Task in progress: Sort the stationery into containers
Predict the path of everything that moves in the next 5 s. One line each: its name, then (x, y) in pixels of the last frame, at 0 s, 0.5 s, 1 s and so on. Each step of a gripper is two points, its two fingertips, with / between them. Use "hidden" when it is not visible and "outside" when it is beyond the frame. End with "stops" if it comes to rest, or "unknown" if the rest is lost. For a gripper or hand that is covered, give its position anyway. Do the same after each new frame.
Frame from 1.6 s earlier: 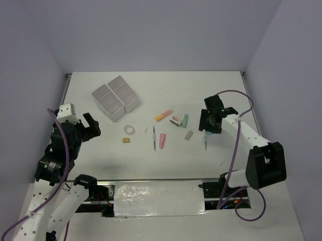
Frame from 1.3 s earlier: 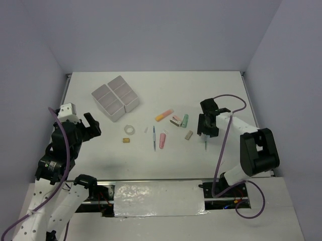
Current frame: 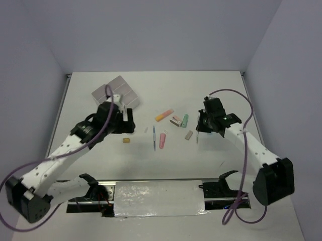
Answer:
green pen: (198, 129) (199, 132) (199, 133) (197, 134) (193, 136) (170, 144) (156, 147) (152, 144) (152, 143) (152, 142) (152, 140)
clear pen cap: (146, 130) (146, 130) (146, 130) (146, 130) (146, 130) hidden (149, 117) (149, 119) stops
robot's left gripper: (117, 124)/(134, 125) (139, 125)/(149, 126) (142, 127)/(148, 128) (143, 129)/(147, 130) (144, 130)/(145, 130) (150, 114)/(151, 114) (150, 119)/(151, 119) stops
robot's right gripper: (198, 129)/(198, 129) (199, 132)/(199, 132) (199, 132)/(199, 132) (199, 133)/(199, 133) (193, 136)/(193, 136) (166, 145)/(166, 145) (154, 144)/(154, 144) (152, 143)/(152, 143) (152, 142)/(152, 142) (152, 141)/(152, 141) (152, 140)/(152, 140)

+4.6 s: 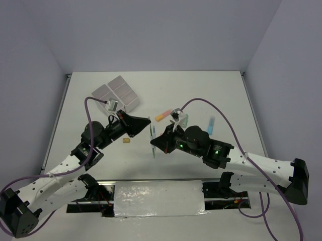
green pen: (152, 142) (152, 140) (152, 137) (151, 133) (147, 133) (147, 135) (147, 139) (147, 140) (148, 141) (149, 138) (147, 133)
clear pen cap: (149, 120) (150, 120) (149, 120) (147, 118) (143, 118) (143, 120) (143, 124) (142, 125) hidden hidden hidden
robot's left gripper: (149, 120)/(150, 120) (150, 120)/(151, 121) (150, 121)/(151, 121) (148, 118)/(149, 119) (148, 120)/(149, 121) (149, 123)/(150, 124) (148, 126)/(149, 127) (145, 121)/(149, 129) (144, 118)/(147, 122) (147, 119)/(147, 120) (144, 116)/(144, 117)
robot's right gripper: (152, 141)/(152, 141) (152, 139)/(152, 139) (151, 136)/(151, 136) (150, 132)/(150, 132) (147, 131)/(147, 131) (143, 134)/(146, 131) (140, 136)/(140, 136) (140, 137)/(141, 135) (141, 138)/(142, 137) (143, 134)/(143, 133) (140, 130)/(141, 129)

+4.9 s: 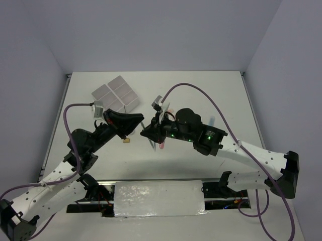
robot's left gripper: (144, 117)/(145, 117) (143, 115)/(143, 116) (146, 122)/(148, 125) (145, 123)/(147, 126) (143, 118)/(143, 119) (104, 84)/(105, 83) (94, 74)/(95, 74) (93, 76)/(94, 75) (87, 81)/(101, 74) (85, 57)/(102, 48) (115, 121)/(132, 120)
robot's right gripper: (141, 131)/(142, 130) (140, 130)/(141, 129) (141, 131)/(142, 129) (139, 134)/(140, 132) (141, 148)/(150, 131) (166, 147)/(176, 132) (161, 152)/(171, 137) (159, 153)/(169, 139) (159, 153)/(169, 139) (163, 132)/(179, 128) (166, 128)/(177, 124)

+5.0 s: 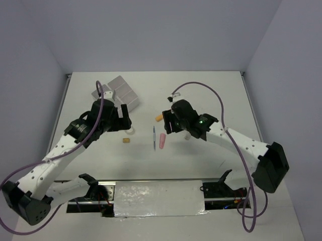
clear pen cap: (166, 131) (166, 131) (166, 131) hidden hidden hidden hidden hidden hidden hidden (179, 116)
robot's left gripper: (113, 123)/(131, 121) (109, 131)/(125, 133) (110, 131)/(127, 133) (111, 131)/(128, 133) (112, 131)/(128, 133) (115, 133)/(131, 134) (141, 135)/(153, 135) (147, 138)/(158, 138) (148, 139)/(156, 139) (150, 140)/(151, 140) (153, 137)/(153, 138)
robot's right gripper: (166, 127)/(176, 123) (164, 127)/(170, 124) (164, 128)/(168, 125) (164, 131)/(167, 128) (164, 132)/(167, 130) (167, 130)/(167, 130) (181, 113)/(181, 113) (187, 123)/(187, 123) (185, 123)/(185, 123) (183, 124)/(183, 124) (179, 115)/(179, 115)

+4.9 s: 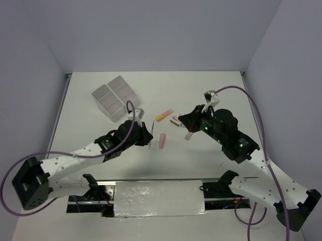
blue pen: (151, 135) (160, 141) (164, 144) stops
clear pen cap: (180, 116) (174, 114) (171, 116) (168, 121) (167, 122) (167, 121) (167, 120) (166, 122) (166, 123) stops
robot's left gripper: (151, 136)/(152, 136) (162, 144)/(162, 144) stops
robot's right gripper: (180, 117)/(180, 117) (173, 111)/(173, 111) (171, 116)/(171, 116) (168, 121)/(168, 121) (166, 121)/(166, 121) (166, 121)/(166, 121) (167, 119)/(167, 119) (166, 122)/(166, 122) (166, 122)/(166, 122) stops

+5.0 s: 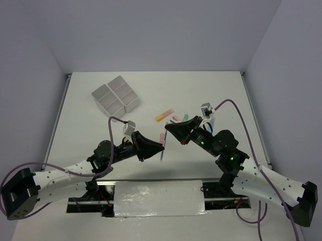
blue pen: (164, 145) (164, 143) (164, 143) (164, 138) (164, 139) (165, 140) (165, 143) (165, 144) (163, 144) (162, 143) (160, 143)
robot's left gripper: (163, 145)/(164, 146) (163, 143)/(164, 144) (164, 143)/(164, 143) (165, 139)/(165, 139) (167, 138)/(168, 138) (169, 140)/(169, 140) (169, 144)/(169, 144) (169, 146)/(169, 146) (168, 145)/(168, 146) (165, 143)/(165, 144) (161, 143)/(161, 143)
robot's right gripper: (166, 125)/(166, 125) (167, 126)/(167, 126) (166, 128)/(167, 127) (164, 132)/(165, 130) (162, 133)/(162, 133) (162, 135)/(165, 131) (164, 129)/(168, 123) (162, 129)/(165, 125) (162, 129)/(162, 129) (160, 129)/(161, 128) (154, 129)/(155, 129)

